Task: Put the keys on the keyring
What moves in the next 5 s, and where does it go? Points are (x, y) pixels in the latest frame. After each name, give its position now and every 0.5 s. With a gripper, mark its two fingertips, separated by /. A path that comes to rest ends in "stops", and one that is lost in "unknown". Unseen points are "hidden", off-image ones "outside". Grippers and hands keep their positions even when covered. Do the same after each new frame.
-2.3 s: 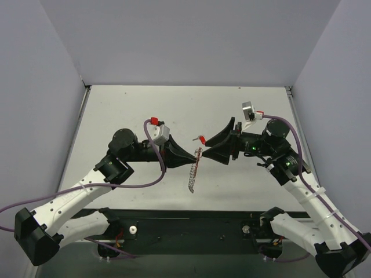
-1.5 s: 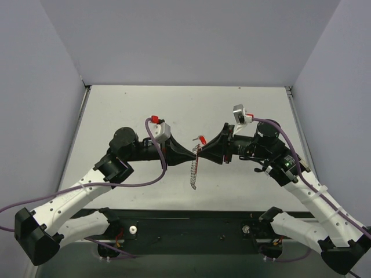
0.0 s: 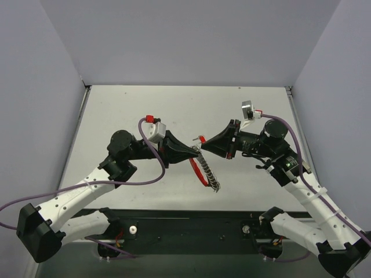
metal key holder with red handle and rings: (205, 170) (208, 167) (206, 157) (198, 145) (196, 148) (195, 151) (193, 154) (192, 158) (191, 166) (190, 177) (191, 180)
robot's left gripper: (199, 153)/(199, 153) (199, 150)/(199, 150) (200, 143)/(200, 143) (196, 135)/(196, 135) (194, 134)/(194, 134) (196, 140)/(196, 140) (192, 146)/(192, 146) (192, 149)/(192, 149) (191, 158)/(191, 158) (190, 170)/(190, 170) (190, 173)/(190, 173)
robot's right gripper: (202, 145)/(202, 143) (202, 143)/(202, 142) (202, 142)/(203, 141) (202, 147)/(207, 139) (202, 151)/(208, 139) (204, 156)/(207, 144) (203, 154)/(202, 142) (198, 145)/(198, 137) (200, 137)/(200, 130) (203, 132)/(202, 126) (204, 132)/(203, 126)

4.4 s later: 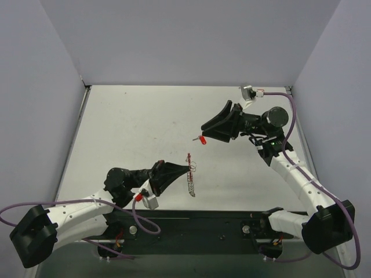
metal key holder with red handle and rings: (190, 175) (191, 180) (190, 178) (188, 173) (189, 172) (189, 173) (185, 165) (183, 160) (184, 159) (186, 162) (187, 164)
robot's left gripper: (190, 168)/(190, 168) (190, 174)/(190, 174) (189, 169)/(189, 169) (187, 165)/(187, 165) (186, 164)/(186, 164) (188, 167)/(188, 167) (185, 160)/(185, 160) (180, 148)/(180, 148) (183, 149)/(183, 149) (186, 151)/(186, 151) (187, 153)/(187, 153)
robot's right gripper: (203, 132)/(202, 126) (204, 132)/(203, 126) (205, 141)/(204, 129) (196, 162)/(197, 149) (194, 163)/(195, 155) (188, 157)/(190, 155) (190, 159)/(194, 154) (192, 175)/(199, 159) (194, 161)/(202, 145) (191, 159)/(198, 141) (189, 153)/(193, 142)

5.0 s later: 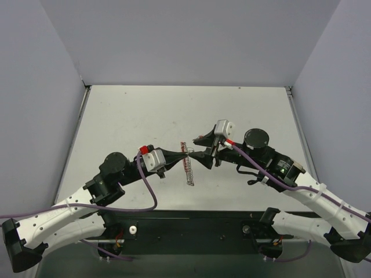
metal key holder with red handle and rings: (187, 164) (183, 163) (177, 164) (177, 164) (177, 160) (177, 155) (174, 158) (172, 162) (173, 168) stops
robot's left gripper: (187, 153)/(187, 153) (186, 151)/(186, 151) (183, 152)/(183, 152) (183, 152)/(183, 152) (182, 151)/(182, 151) (178, 145)/(178, 145) (172, 140)/(172, 140) (168, 155)/(168, 155) stops
robot's right gripper: (189, 153)/(193, 142) (189, 150)/(190, 148) (191, 149)/(192, 146) (189, 145)/(193, 137) (195, 142)/(208, 127) (192, 142)/(206, 130) (194, 146)/(207, 137) (197, 145)/(211, 147) (201, 132)/(211, 135) (202, 133)/(209, 135) (201, 135)/(205, 136)

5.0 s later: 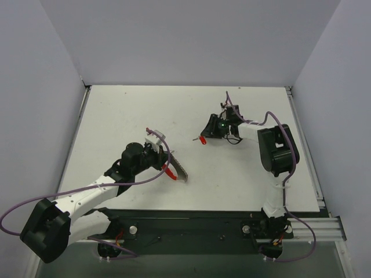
key with red tag: (201, 140) (199, 141) (196, 143) (196, 143) (196, 143) (196, 144) (195, 146) (195, 147) stops
robot's right gripper: (201, 135)/(206, 136) (201, 137)/(202, 137) (199, 141)/(200, 141) (194, 137)/(204, 139) (194, 135)/(204, 137) (193, 136)/(199, 137) (194, 142)/(197, 142) (194, 144)/(197, 144) (194, 146)/(198, 146) stops

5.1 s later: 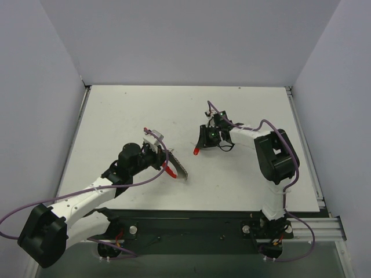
metal key holder with red handle and rings: (174, 164) (174, 164) (174, 165) (174, 165) (173, 166) (173, 166) (173, 165) (175, 164) (180, 172) (185, 175) (186, 174)
key with red tag: (196, 149) (197, 144) (195, 147) (194, 147) (194, 147) (193, 147) (194, 147) (199, 143) (203, 149) (207, 159) (204, 169)
robot's left gripper: (170, 153)/(170, 153) (170, 153)/(170, 153) (170, 153)/(170, 153) (169, 154)/(169, 154) (169, 154)/(169, 154) (169, 154)/(169, 154) (168, 153)/(168, 153) (168, 152)/(168, 152) (182, 167)/(182, 167) (184, 168)/(184, 168) (185, 167)/(185, 167)
robot's right gripper: (198, 147)/(201, 147) (200, 147)/(202, 147) (196, 146)/(199, 147) (194, 146)/(202, 146) (195, 149)/(202, 148) (196, 149)/(198, 149) (196, 149)/(198, 148) (199, 139)/(200, 139) (206, 142)/(207, 141) (208, 154)/(209, 152) (207, 164)/(207, 162)

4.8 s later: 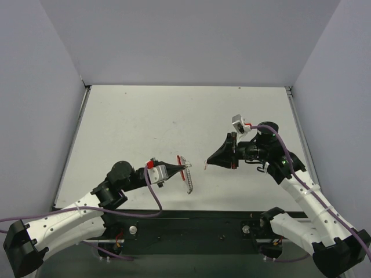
key with red tag: (206, 164) (199, 178) (195, 173) (193, 170) (192, 172) (192, 170) (193, 169) (192, 170) (191, 166) (193, 168) (194, 170)
robot's right gripper: (207, 161)/(208, 159) (200, 171)/(200, 169) (195, 167)/(195, 166) (194, 163)/(194, 161) (193, 166)/(193, 164) (194, 166)/(194, 164) (193, 162)/(193, 161) (192, 162)/(192, 161) (192, 162)/(192, 161) (193, 163)/(194, 161) (194, 165)/(194, 163)

